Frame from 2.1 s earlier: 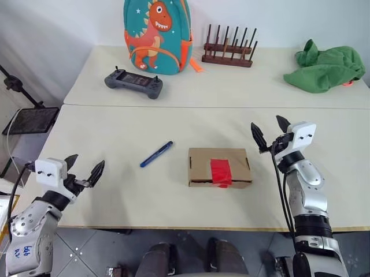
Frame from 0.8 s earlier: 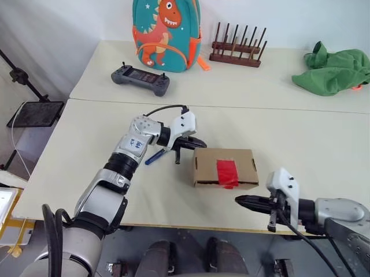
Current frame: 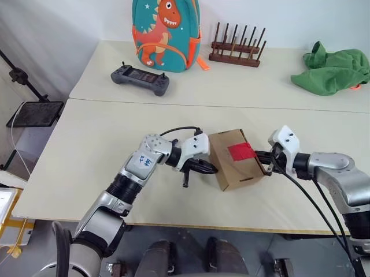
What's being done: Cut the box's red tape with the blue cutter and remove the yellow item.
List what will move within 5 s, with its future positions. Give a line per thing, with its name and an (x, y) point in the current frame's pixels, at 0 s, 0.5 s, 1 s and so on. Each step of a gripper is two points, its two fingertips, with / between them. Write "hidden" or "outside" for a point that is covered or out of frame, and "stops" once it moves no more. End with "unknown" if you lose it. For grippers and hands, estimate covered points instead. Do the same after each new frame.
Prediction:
cardboard box with red tape: (236, 160) (231, 160) (229, 160) (228, 160) (227, 160) (227, 160) (223, 160) (225, 161) stops
blue cutter: hidden (161, 152) (161, 152) (160, 153) (159, 153) (167, 158) (177, 176) (200, 191) (220, 203) (222, 203) (224, 203)
left gripper: (218, 171)/(217, 169) (209, 160)/(209, 157) (188, 149)/(184, 140) (177, 157)/(167, 145) (165, 165)/(150, 150) (168, 167)/(159, 158) (168, 181)/(167, 175) (191, 194)/(190, 189) (209, 204)/(209, 199) (211, 204)/(210, 198) (212, 204)/(211, 198)
right gripper: (252, 155)/(253, 152) (252, 155)/(253, 152) (261, 167)/(267, 150) (261, 180)/(268, 153) (261, 192)/(269, 155) (255, 209)/(263, 170) (244, 233)/(250, 188) (235, 221)/(239, 200) (228, 211)/(230, 209) (232, 207)/(233, 204) (231, 203)/(233, 200)

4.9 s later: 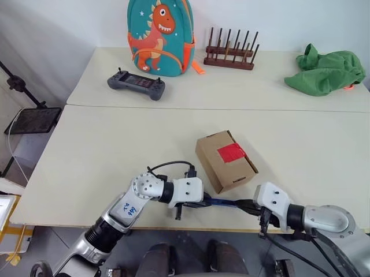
cardboard box with red tape: (226, 161) (226, 161) (226, 161) (228, 162) (230, 162) (230, 162) (232, 162) (235, 162) stops
blue cutter: (224, 203) (224, 203) (212, 194) (222, 166) (226, 162) (233, 161) (256, 157) (272, 149) (264, 134) (264, 138) (264, 144)
left gripper: (212, 204)/(211, 198) (213, 204)/(212, 198) (199, 196)/(200, 188) (206, 169)/(207, 160) (210, 165)/(211, 158) (200, 169)/(200, 156) (177, 163)/(176, 149) (183, 145)/(182, 142) (227, 144)/(226, 142) (229, 147)/(227, 144) (231, 148)/(230, 145)
right gripper: (234, 203)/(236, 201) (219, 201)/(221, 199) (252, 203)/(254, 188) (244, 181)/(249, 171) (225, 165)/(230, 160) (236, 164)/(239, 160) (266, 162)/(269, 157) (282, 153)/(285, 149) (269, 137)/(273, 134) (266, 142)/(270, 138) (265, 147)/(269, 144)

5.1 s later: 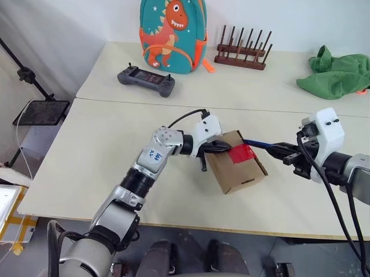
blue cutter: (264, 145) (271, 154) (280, 163) (279, 163) (273, 155) (273, 157) (274, 156) (275, 157) (276, 159) (276, 162) (276, 148)
left gripper: (231, 148)/(230, 145) (236, 150)/(235, 148) (241, 152)/(240, 149) stops
right gripper: (265, 148)/(269, 145) (274, 161)/(278, 158) (286, 177)/(289, 173) (284, 179)/(287, 175) (276, 169)/(279, 166) (276, 171)/(279, 168) (277, 169)/(281, 166) (278, 170)/(281, 167) (279, 172)/(282, 169) (279, 175)/(283, 171) (280, 161)/(283, 158)

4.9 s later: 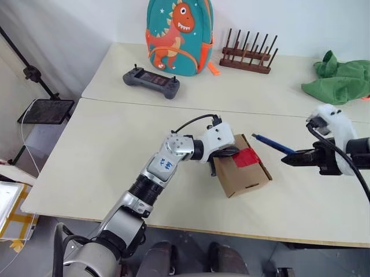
cardboard box with red tape: (240, 165) (240, 165) (240, 165) (240, 165) (240, 165) (240, 165) (238, 164) (230, 162) (228, 161) (222, 165) (214, 170)
blue cutter: (277, 147) (272, 152) (271, 158) (278, 160) (276, 162) (288, 181) (328, 163) (339, 170) hidden (341, 175) (341, 175)
left gripper: (239, 152)/(238, 149) (239, 152)/(238, 149) (239, 152)/(238, 149) (240, 152)/(239, 149) (239, 152)/(238, 150) (240, 152)/(239, 150) (230, 138)/(229, 136) (190, 149)/(189, 146) (190, 162)/(189, 159) (196, 167)/(195, 165) (191, 171)/(190, 169)
right gripper: (281, 160)/(284, 157) (276, 166)/(279, 163) (275, 171)/(279, 168) (282, 174)/(286, 171) (281, 175)/(284, 172) (294, 195)/(297, 191) (329, 180)/(332, 177) (338, 180)/(344, 177) (294, 165)/(300, 159) (250, 171)/(252, 169) (233, 182)/(234, 179)

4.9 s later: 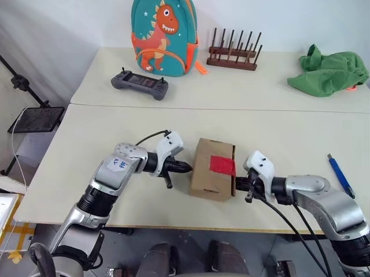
cardboard box with red tape: (213, 170) (216, 171) (216, 171) (216, 171) (218, 170) (219, 170) (220, 171) (221, 172) (219, 172) (217, 172) (214, 172)
left gripper: (193, 170)/(191, 167) (186, 177)/(184, 175) (212, 145)/(211, 143) (217, 152)/(216, 149) (219, 155)/(218, 153) (218, 156)/(217, 154) (217, 157)/(216, 154) (214, 158)/(213, 155) (211, 158)/(210, 156) (209, 158)/(208, 156) (207, 158)/(206, 155)
right gripper: (231, 183)/(232, 181) (240, 176)/(242, 174) (239, 149)/(254, 143) (232, 153)/(249, 148) (231, 155)/(248, 151) (236, 155)/(244, 153) (244, 168)/(247, 167) (252, 179)/(260, 174) (251, 177)/(253, 175) (238, 173)/(240, 171) (225, 168)/(227, 166)

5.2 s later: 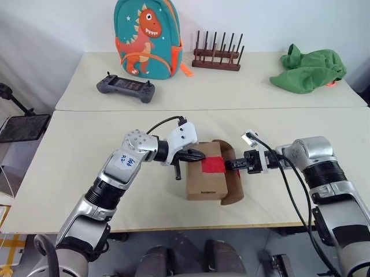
cardboard box with red tape: (213, 171) (226, 167) (256, 156) (261, 150) (259, 153) (267, 156) (265, 156) (264, 158) (261, 160) (254, 160) (254, 157)
yellow plush toy: hidden hidden hidden hidden hidden hidden hidden hidden (234, 171) (229, 170) (227, 168)
left gripper: (206, 158)/(205, 155) (215, 155)/(214, 153) (236, 151)/(234, 149) (228, 155)/(227, 152) (225, 154)/(224, 152) (241, 142)/(240, 139) (249, 137)/(248, 134) (243, 151)/(242, 148) (221, 157)/(220, 154) (210, 158)/(208, 152) (204, 159)/(198, 139)
right gripper: (220, 167)/(221, 164) (230, 161)/(232, 158) (255, 145)/(256, 143) (254, 135)/(256, 133) (253, 140)/(254, 138) (265, 141)/(266, 139) (262, 141)/(264, 139) (270, 141)/(271, 140) (282, 145)/(284, 143) (275, 150)/(280, 144) (279, 154)/(297, 133)

